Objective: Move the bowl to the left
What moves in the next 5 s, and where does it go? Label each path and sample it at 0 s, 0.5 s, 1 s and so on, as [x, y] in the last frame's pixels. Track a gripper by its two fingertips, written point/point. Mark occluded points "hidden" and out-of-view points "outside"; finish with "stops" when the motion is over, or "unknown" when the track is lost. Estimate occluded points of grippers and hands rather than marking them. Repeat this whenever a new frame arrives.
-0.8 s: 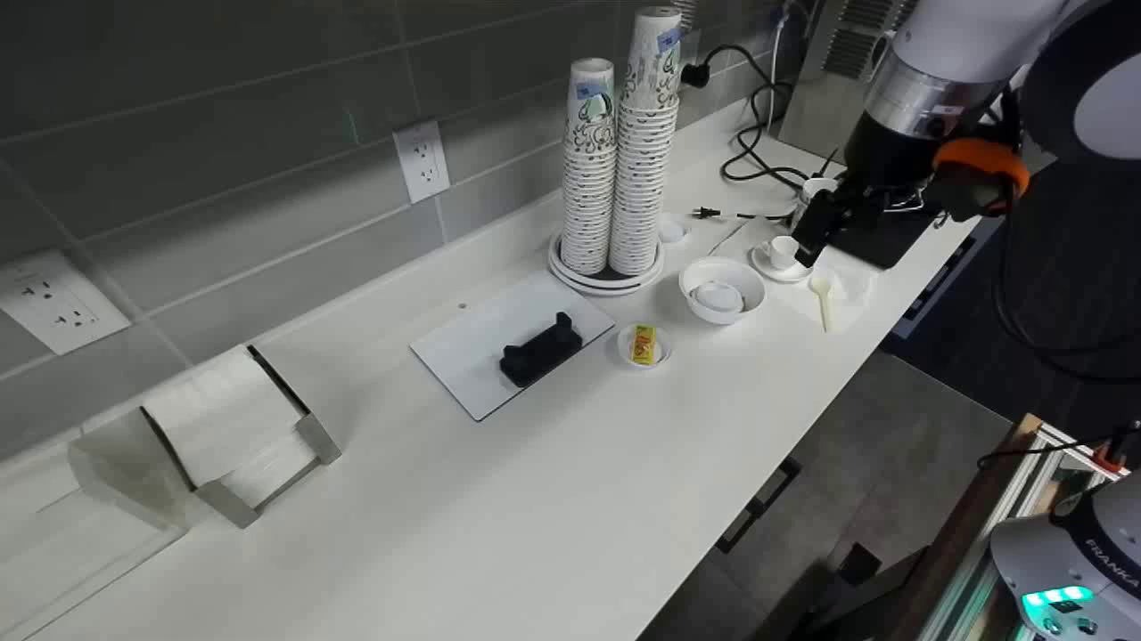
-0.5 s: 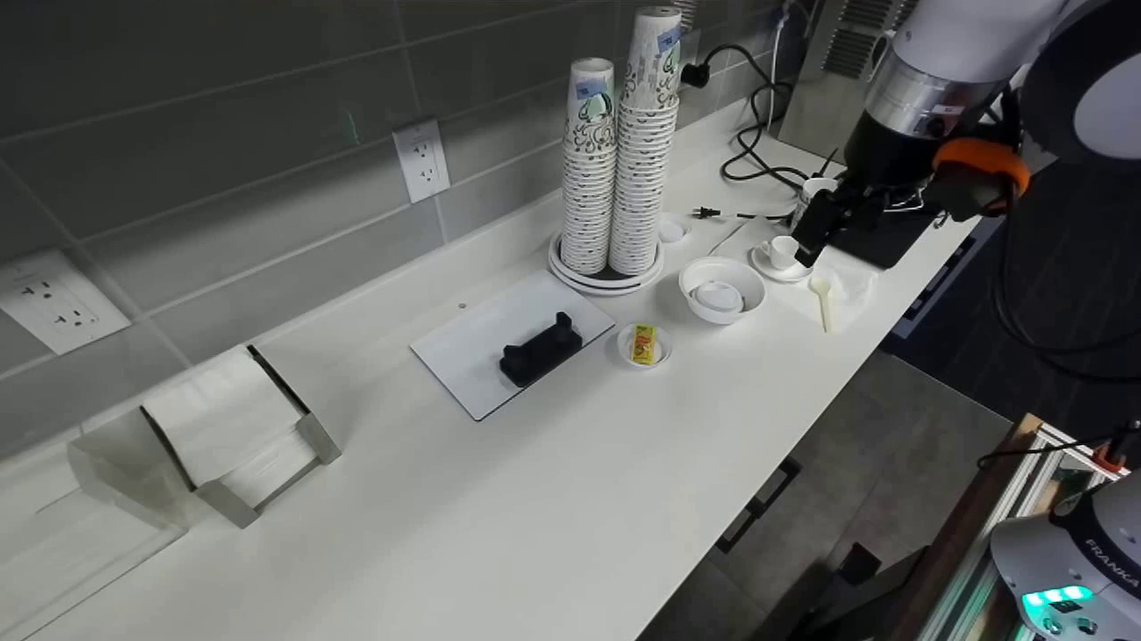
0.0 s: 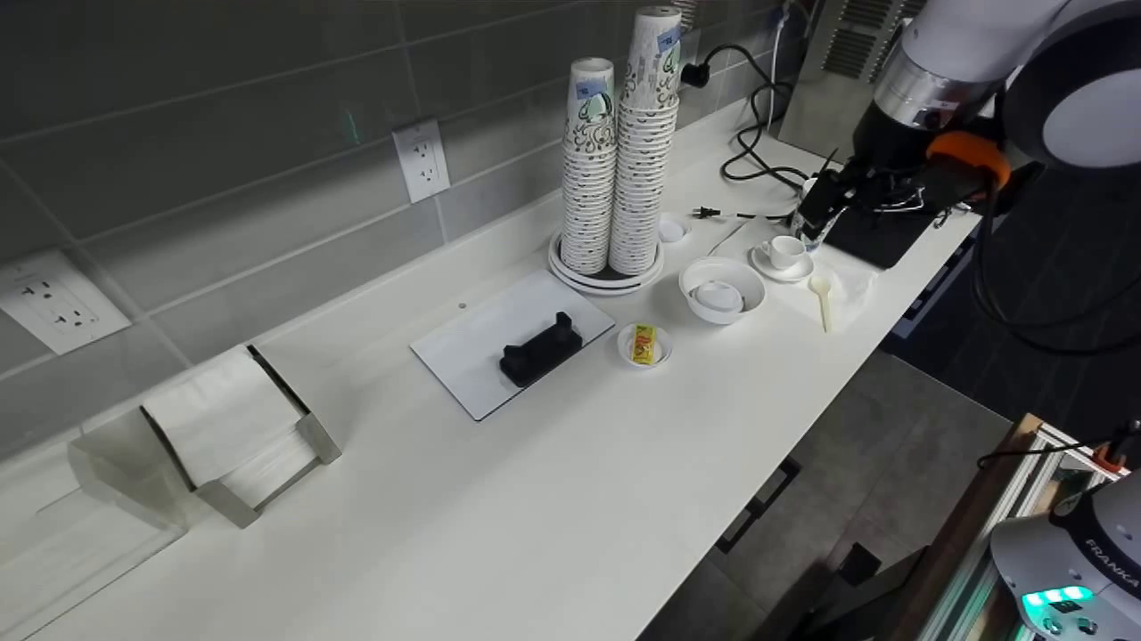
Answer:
cream plastic spoon: [822, 299] [822, 299] [822, 299] [822, 299] [822, 299] [822, 299] [822, 299] [822, 299] [819, 300] [812, 305] [793, 322]
white paper napkin: [818, 287] [818, 287] [818, 287] [818, 287] [818, 287] [818, 287] [818, 287] [818, 287] [817, 288] [814, 291] [802, 306]
gripper: [866, 204]/[811, 231] [884, 191]/[846, 198] [848, 224]/[840, 224] [827, 252]/[827, 252] [819, 256]/[819, 256] [816, 270]/[815, 270] [804, 277]/[803, 277] [794, 283]/[793, 283] [788, 292]/[788, 292] [777, 296]/[777, 295] [761, 306]/[760, 306]

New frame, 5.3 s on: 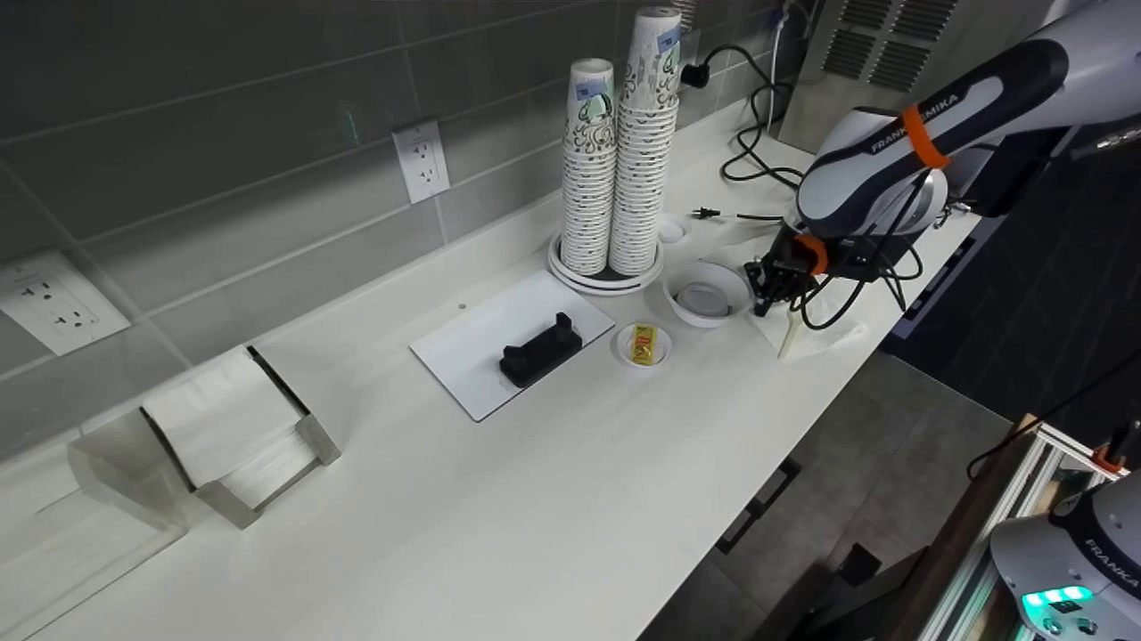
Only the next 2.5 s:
white saucer: [772, 281] [766, 289] [756, 299] stops
cream plastic spoon: [792, 329] [785, 341] [772, 351] stops
white paper napkin: [799, 313] [793, 323] [783, 333] stops
gripper: [759, 313]/[759, 313] [754, 323]/[753, 323] [742, 331]/[742, 331] [739, 336]/[739, 336] [755, 339]/[755, 339] [771, 308]/[771, 308]

